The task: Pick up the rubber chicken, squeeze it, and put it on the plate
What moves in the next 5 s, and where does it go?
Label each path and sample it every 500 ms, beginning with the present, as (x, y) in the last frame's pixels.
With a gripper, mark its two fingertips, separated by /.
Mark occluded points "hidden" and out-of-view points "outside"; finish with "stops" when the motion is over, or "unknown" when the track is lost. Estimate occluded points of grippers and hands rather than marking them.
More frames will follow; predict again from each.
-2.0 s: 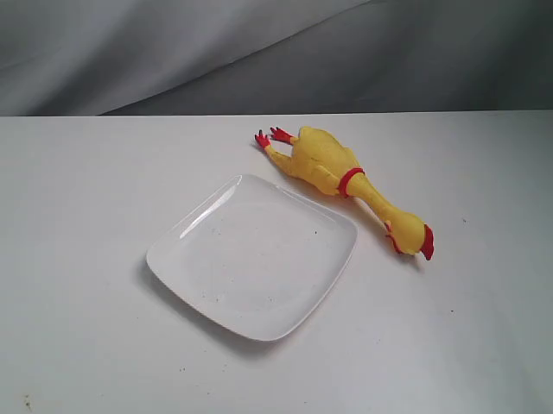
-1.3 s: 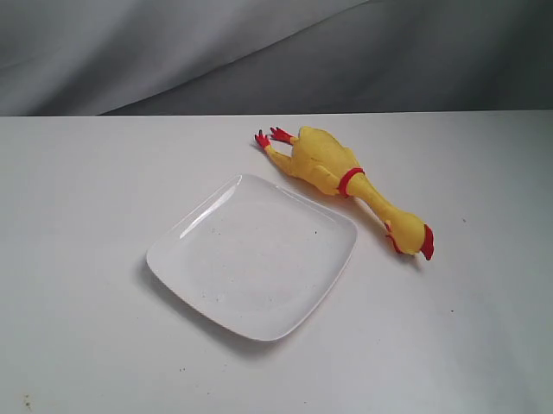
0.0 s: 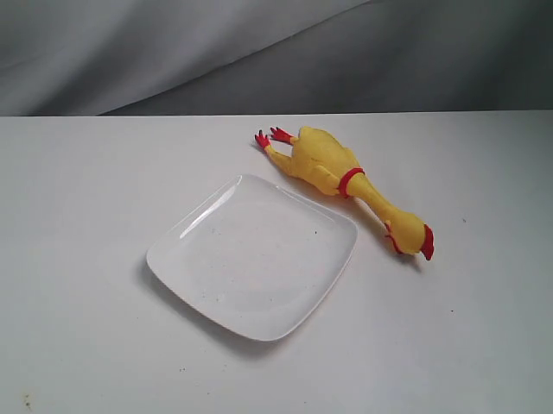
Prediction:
yellow rubber chicken: (343, 180) (343, 180) (343, 180) (343, 180) (319, 150) (289, 113) (233, 153) (229, 179) (227, 174) (226, 166) (222, 167)
robot's left gripper: outside outside outside outside outside outside outside outside outside outside (56, 269)/(37, 212)
robot's right gripper: outside outside (468, 89)/(468, 89) (387, 166)/(416, 148) (364, 214)/(379, 203) (362, 138)/(369, 132) (299, 205)/(306, 195) (288, 222)/(294, 212) (285, 210)/(291, 200) (283, 204)/(290, 195) (278, 207)/(285, 198)

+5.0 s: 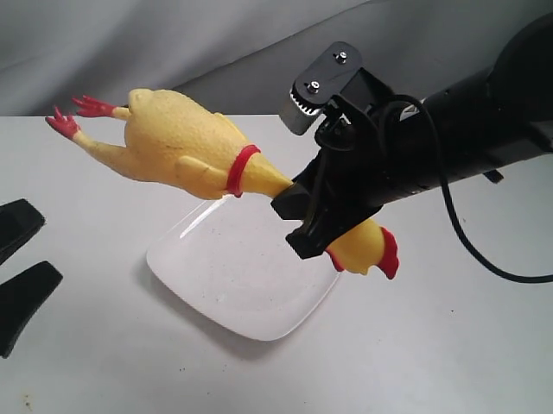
yellow rubber chicken: (222, 167) (221, 172) (218, 174) (214, 169) (216, 154) (218, 150) (221, 160) (220, 158) (220, 159) (219, 160) (219, 164)
robot's left gripper: (56, 269)/(37, 212) (142, 222)/(136, 159) (219, 197)/(231, 139) (214, 171)/(232, 127) (204, 155)/(215, 104) (206, 147)/(212, 125) (207, 162)/(222, 110) (210, 161)/(219, 141) (211, 164)/(227, 114) (213, 161)/(221, 141) (212, 171)/(229, 137)
robot's right gripper: (278, 207)/(285, 198) (278, 211)/(285, 202) (269, 222)/(276, 212) (271, 211)/(277, 203) (272, 198)/(278, 190) (273, 199)/(279, 191) (274, 201)/(280, 192) stops

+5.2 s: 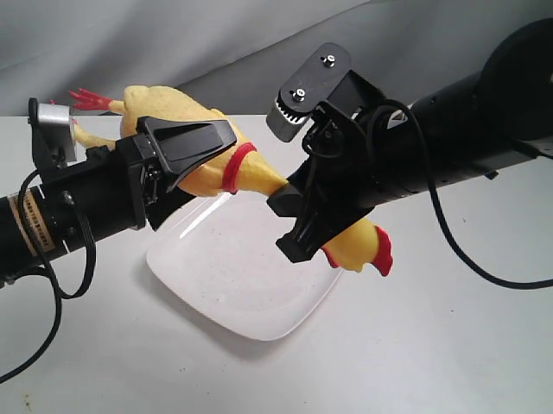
yellow rubber chicken: (219, 166) (220, 161) (232, 152) (264, 171) (276, 229) stops
robot's left gripper: (211, 176)/(233, 131) (215, 170)/(225, 152) (215, 174)/(236, 129) (214, 209)/(202, 188) outside outside outside outside stops
robot's right gripper: (275, 204)/(281, 196) (275, 208)/(281, 200) (277, 204)/(282, 196) (312, 175)/(319, 169) (311, 260)/(317, 255) (303, 271)/(326, 248) (402, 42)/(402, 42) outside stops

